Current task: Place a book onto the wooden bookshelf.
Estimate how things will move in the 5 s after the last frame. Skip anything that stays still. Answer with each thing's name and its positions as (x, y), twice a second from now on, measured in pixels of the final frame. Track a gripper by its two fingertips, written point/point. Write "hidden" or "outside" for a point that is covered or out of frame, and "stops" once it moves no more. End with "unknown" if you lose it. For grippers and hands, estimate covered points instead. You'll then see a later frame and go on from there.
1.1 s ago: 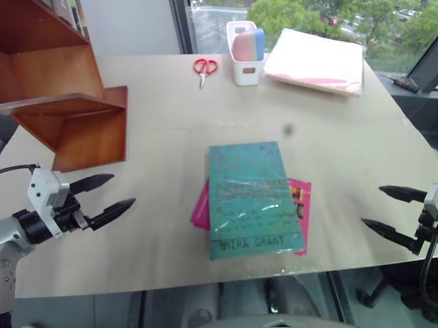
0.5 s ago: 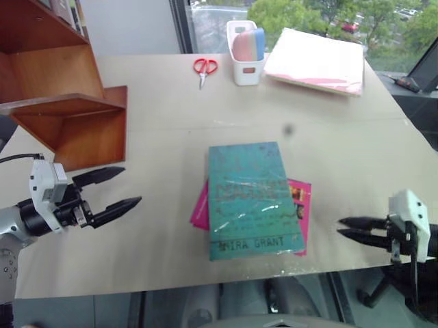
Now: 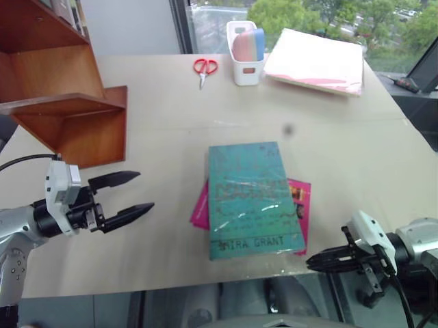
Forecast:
teal book: (250, 199) (250, 199) (250, 199) (227, 204) (222, 206) (223, 206) (224, 204) (226, 202) (210, 195) (211, 197) (209, 194)
pink booklet: (251, 208) (251, 208) (251, 208) (249, 208) (248, 206) (248, 206) (250, 205) (252, 204) (240, 193) stops
left gripper: (141, 174)/(155, 204) (163, 178)/(177, 199) (164, 187)/(175, 206) (151, 193)/(158, 225) (161, 205)/(166, 218) (179, 203)/(177, 208) (191, 199)/(185, 206) (200, 200)/(194, 206) (188, 193)/(183, 199) (192, 182)/(186, 196) (184, 176)/(179, 192)
right gripper: (306, 262)/(307, 266) (316, 210)/(316, 213) (286, 195)/(286, 199) (264, 192)/(264, 195) (279, 182)/(278, 197) (287, 172)/(290, 208) (284, 171)/(289, 216) (283, 172)/(287, 217) (279, 169)/(282, 211) stops

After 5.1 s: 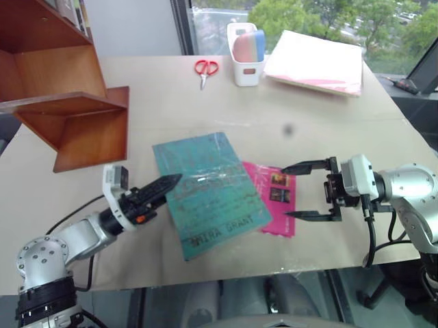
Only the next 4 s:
teal book: (208, 193) (217, 193) (225, 191) (162, 107) (99, 24) (57, 60) (51, 80) stops
pink booklet: (239, 194) (245, 195) (250, 195) (250, 195) (250, 195) (249, 194) (245, 192) stops
left gripper: (183, 175)/(178, 191) (193, 181)/(188, 192) (201, 185)/(196, 192) (143, 94)/(137, 110) (86, 3)/(79, 27) (18, 29)/(19, 53) (6, 28)/(10, 69) (24, 28)/(27, 70) (134, 75)/(151, 107)
right gripper: (281, 171)/(283, 213) (280, 174)/(284, 216) (279, 176)/(285, 217) (291, 135)/(287, 173) (302, 94)/(289, 129) (288, 74)/(275, 114) (275, 67)/(262, 110) (268, 62)/(257, 106) (275, 85)/(266, 126)

